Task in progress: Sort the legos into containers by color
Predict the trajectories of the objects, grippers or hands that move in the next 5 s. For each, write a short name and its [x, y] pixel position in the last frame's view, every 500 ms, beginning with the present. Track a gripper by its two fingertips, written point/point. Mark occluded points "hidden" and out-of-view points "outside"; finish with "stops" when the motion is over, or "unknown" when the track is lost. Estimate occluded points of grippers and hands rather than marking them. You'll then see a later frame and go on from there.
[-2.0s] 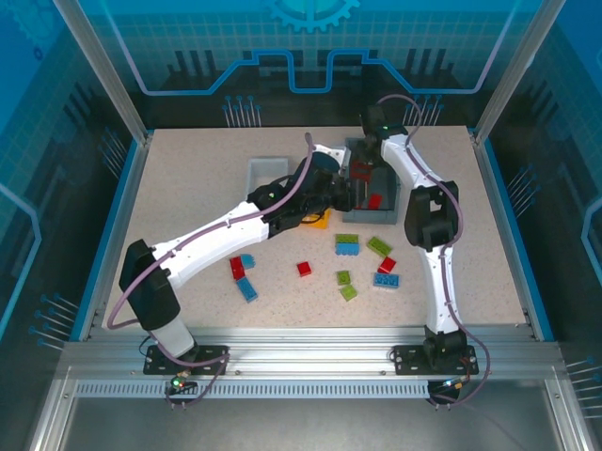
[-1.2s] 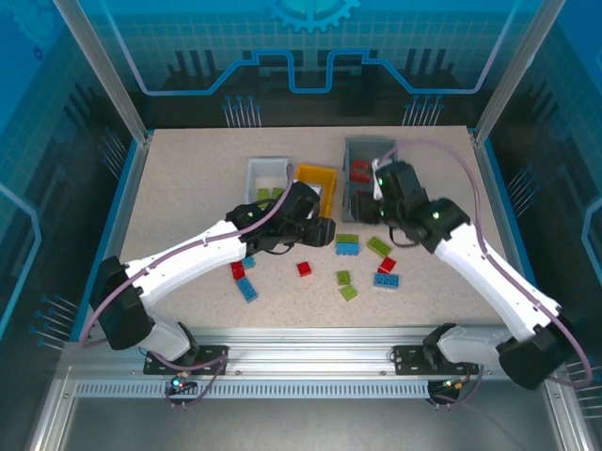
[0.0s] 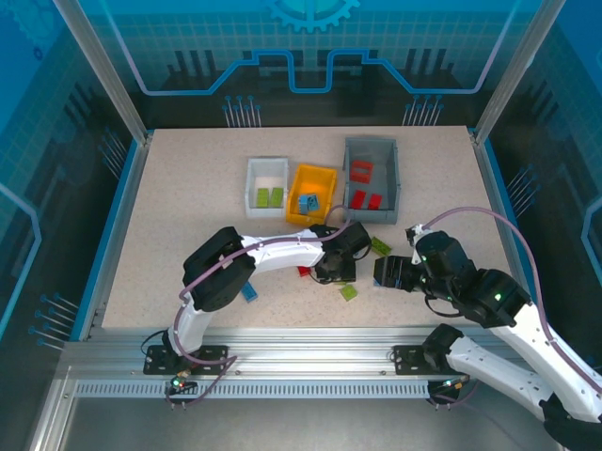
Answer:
small green square brick: [343, 277] hidden hidden hidden hidden [274, 178] stops
blue rectangular brick: hidden [347, 249] hidden hidden hidden hidden [345, 249] hidden hidden [319, 187] [319, 187]
robot's left gripper: [333, 279]/[346, 278] [308, 236]/[318, 234] [262, 176]/[271, 174] [257, 174]/[272, 171] [262, 166]/[281, 162] [268, 223]/[288, 221] [268, 224]/[287, 222] [266, 223]/[285, 221] [262, 221]/[282, 218] [264, 222]/[284, 219] [286, 232]/[305, 234]
robot's right gripper: [377, 266]/[400, 267] [350, 263]/[370, 258] [305, 231]/[325, 224] [300, 221]/[322, 214] [333, 235]/[360, 235] [334, 249]/[363, 248] [337, 248]/[358, 247] [324, 242]/[344, 240] [301, 181]/[320, 182] [299, 178]/[323, 179] [318, 175]/[343, 175]

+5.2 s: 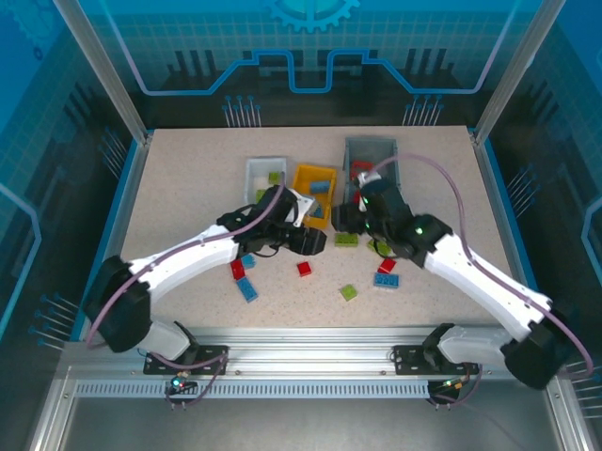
green rectangular brick: [346, 240] [347, 240] [348, 240] [347, 240] [341, 236] hidden [267, 186] stops
red rectangular brick: [387, 266] hidden hidden hidden hidden [387, 266] [387, 266] [387, 266] [387, 266] [388, 266] [378, 229]
robot's left gripper: [307, 236]/[323, 242] [338, 237]/[349, 253] [347, 232]/[355, 251] [349, 241]/[352, 249] [334, 221]/[340, 228] [263, 171]/[272, 171] [257, 181]/[271, 180] [267, 169]/[286, 167] [317, 237]/[335, 245] [322, 241]/[339, 249] [314, 234]/[333, 241]
robot's right gripper: [337, 211]/[360, 208] [371, 243]/[396, 240] [377, 249]/[402, 246] [378, 247]/[403, 245] [370, 245]/[394, 241] [304, 227]/[327, 217] [302, 220]/[326, 211] [367, 224]/[393, 229] [380, 261]/[402, 270] [384, 263]/[395, 267] [381, 225]/[391, 227]

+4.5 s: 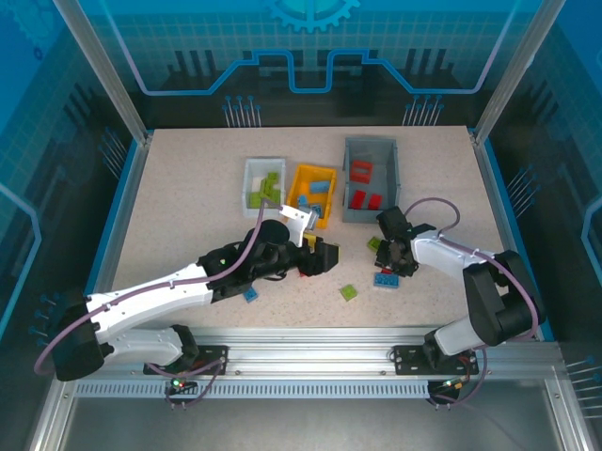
red rectangular brick: [388, 266] [378, 229] [369, 192] [367, 184] [368, 189] [368, 189] [368, 189] [368, 189] hidden hidden hidden
blue rectangular brick: [246, 289] [246, 289] [246, 289] [246, 289] [246, 289] [246, 289] [246, 289] [245, 288] hidden [312, 185] [312, 187]
robot's left gripper: [322, 241]/[339, 249] [314, 234]/[333, 241] [316, 213]/[337, 220] [314, 217]/[335, 223] [285, 226]/[308, 230] [237, 277]/[260, 270] [237, 294]/[253, 286] [254, 265]/[262, 262] [294, 196]/[302, 194] [308, 182]/[315, 181] [305, 180]/[319, 177]
robot's right gripper: [384, 263]/[395, 267] [382, 226]/[391, 229] [367, 176]/[376, 178] [364, 169]/[384, 171] [361, 165]/[385, 168] [298, 288]/[314, 271] [288, 294]/[303, 276] [314, 246]/[333, 235] [325, 211]/[346, 206] [321, 205]/[341, 202] [326, 202]/[347, 200]

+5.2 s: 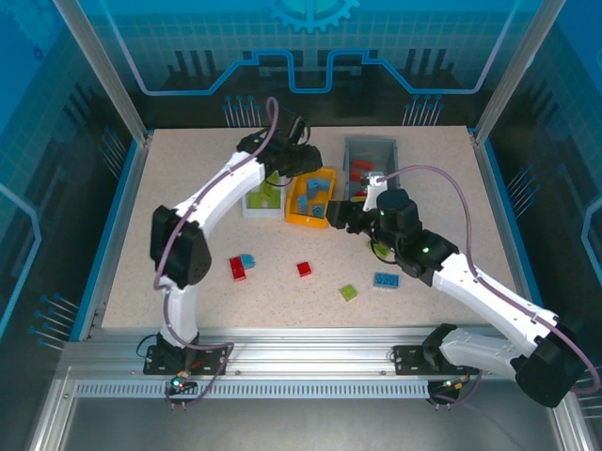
small red square brick: [304, 269] hidden hidden hidden hidden hidden [357, 178] stops
robot's left gripper: [303, 168]/[316, 164] [270, 207]/[284, 204] [220, 240]/[232, 235] [221, 243]/[234, 238] [239, 241]/[251, 237] [332, 213]/[347, 217] [353, 219]/[369, 225] [354, 229]/[372, 239] [377, 263]/[387, 282] [386, 268]/[391, 288] [389, 277]/[391, 285]
robot's right gripper: [330, 201]/[352, 200] [320, 227]/[343, 221] [296, 272]/[318, 263] [303, 268]/[315, 263] [315, 243]/[325, 240] [363, 183]/[371, 186] [355, 174]/[367, 179] [366, 159]/[382, 164] [404, 197]/[430, 202] [414, 220]/[441, 223] [414, 220]/[440, 223]

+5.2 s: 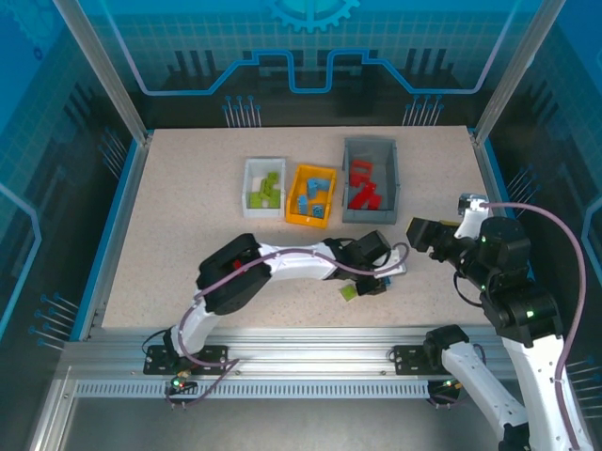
blue rectangular brick: [379, 280] hidden hidden hidden [314, 196] stops
robot's left gripper: [378, 277]/[381, 286] [310, 185]/[318, 187] [312, 188]/[320, 189] [306, 189]/[321, 191] [281, 170]/[298, 170] [193, 223]/[210, 215] [165, 234]/[182, 225] [159, 237]/[176, 228] [161, 236]/[178, 226] [163, 235]/[181, 226] [176, 230]/[194, 222]
robot's right gripper: [413, 219]/[438, 223] [345, 230]/[368, 222] [326, 225]/[349, 216] [325, 225]/[348, 218] [311, 239]/[333, 228] [244, 279]/[257, 260] [225, 290]/[242, 279] [236, 286]/[252, 277] [229, 284]/[247, 275] [231, 273]/[240, 269] [240, 266]/[250, 261]

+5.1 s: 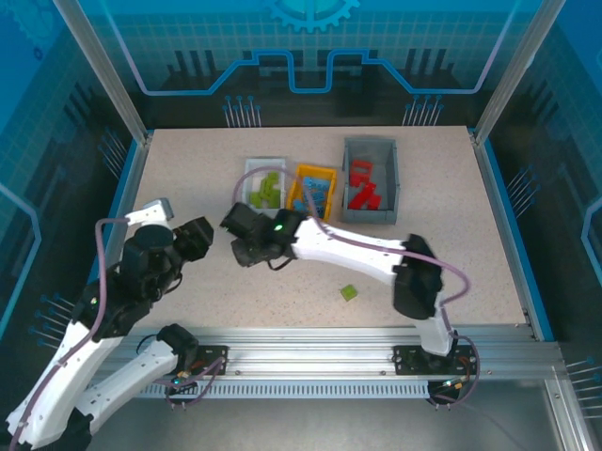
green rectangular brick: hidden hidden [378, 246] [378, 246] [378, 246] [378, 246] [378, 246] [378, 246] [373, 248] [341, 236] [282, 200]
robot's left gripper: [187, 227]/[205, 220] [292, 218]/[310, 219] [327, 213]/[345, 216] [332, 220]/[349, 224] [310, 234]/[329, 236] [352, 246]/[371, 250] [369, 250]/[388, 243] [371, 254]/[387, 242] [365, 256]/[374, 245] [343, 264]/[349, 256] [278, 204]/[286, 198]
robot's right gripper: [244, 253]/[253, 249] [356, 190]/[366, 191] [369, 171]/[378, 172] [367, 165]/[384, 168] [354, 156]/[374, 158] [391, 211]/[413, 211] [407, 224]/[430, 225] [408, 225]/[431, 226] [410, 228]/[433, 228] [397, 231]/[419, 229] [340, 243]/[356, 233]

